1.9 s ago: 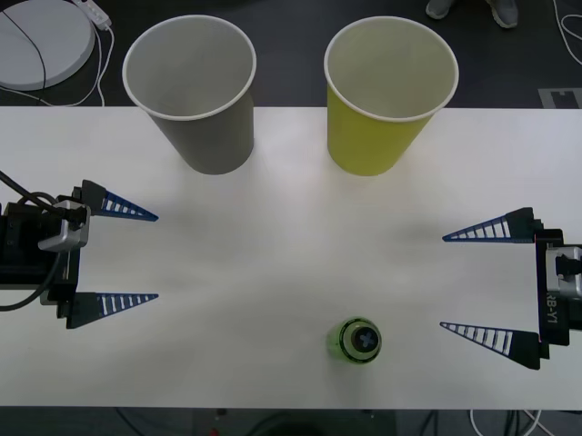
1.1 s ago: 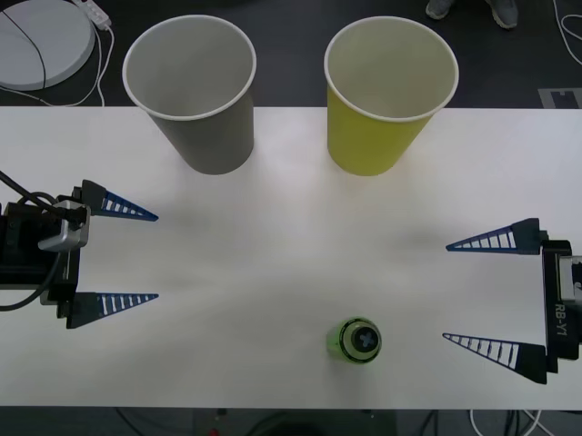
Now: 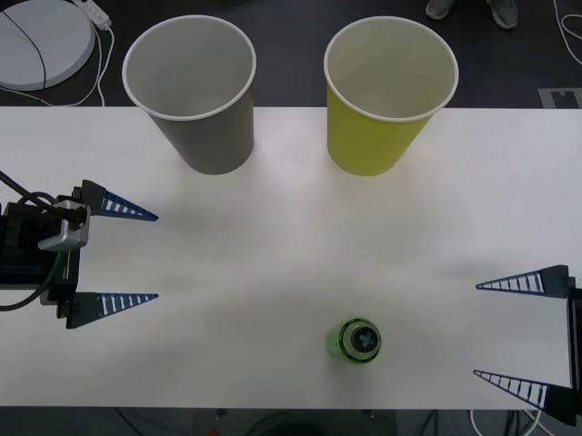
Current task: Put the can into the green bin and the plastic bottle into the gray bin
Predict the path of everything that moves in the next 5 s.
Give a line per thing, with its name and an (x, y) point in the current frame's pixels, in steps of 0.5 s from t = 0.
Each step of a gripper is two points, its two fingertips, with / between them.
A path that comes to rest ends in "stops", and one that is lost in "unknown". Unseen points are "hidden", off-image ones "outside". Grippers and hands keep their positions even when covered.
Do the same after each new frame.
green plastic bottle with black cap: (355, 341) (355, 341) (355, 341) (355, 341) (355, 341) (355, 341) (355, 341) (356, 340) (360, 337) (366, 333) (391, 320)
robot's right gripper: (477, 371)/(478, 291) (470, 379)/(472, 301) (454, 376)/(458, 300) (421, 377)/(426, 302) (394, 374)/(400, 300) (367, 371)/(373, 299) (345, 375)/(350, 302) (336, 366)/(340, 308) (336, 346)/(337, 331) (343, 340)/(344, 324) (371, 324)/(373, 308)

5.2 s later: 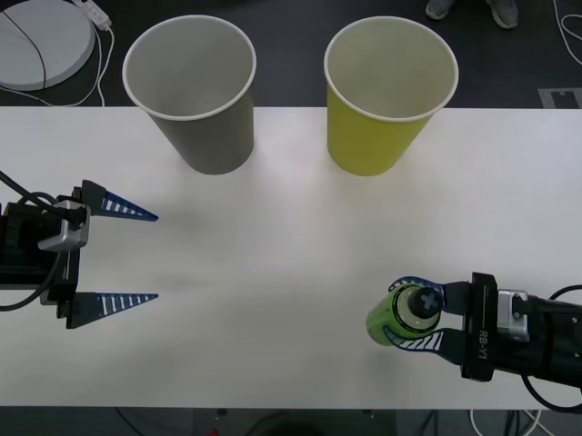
green plastic bottle with black cap: (405, 314) (422, 287) (425, 261) (418, 231) (401, 198) (378, 162) (350, 124) (308, 80) (276, 43) (266, 28) (242, 18)
robot's right gripper: (382, 317)/(385, 301) (399, 288)/(401, 271) (399, 261)/(402, 243) (389, 230)/(392, 211) (373, 193)/(378, 175) (355, 156)/(362, 140) (311, 121)/(319, 106) (257, 66)/(265, 53) (239, 30)/(247, 18) (225, 16)/(235, 7) (203, 4)/outside

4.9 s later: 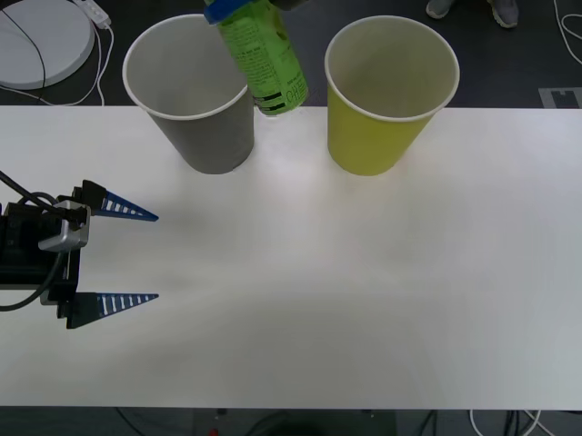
green plastic bottle with black cap: (248, 20) (226, 13) (207, 12) (194, 13) (176, 6) (171, 6) (182, 57) (207, 92) (221, 105) (218, 110) (217, 111)
robot's right gripper: (210, 8)/outside (187, 1)/outside (169, 3)/outside (158, 4)/outside outside outside outside outside (113, 2)/outside (136, 10)/outside (179, 25)/outside

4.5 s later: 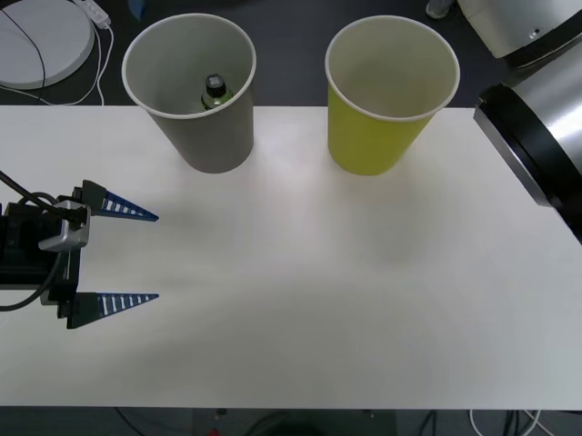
robot's right gripper: (138, 10)/outside (182, 27)/outside (226, 57)/outside (262, 104)/(296, 40) (290, 163)/(318, 94) (324, 223)/(345, 146) (351, 258)/(360, 178) (374, 277)/(379, 196) (396, 281)/(400, 201) (403, 286)/(406, 207) (406, 300)/(410, 220)

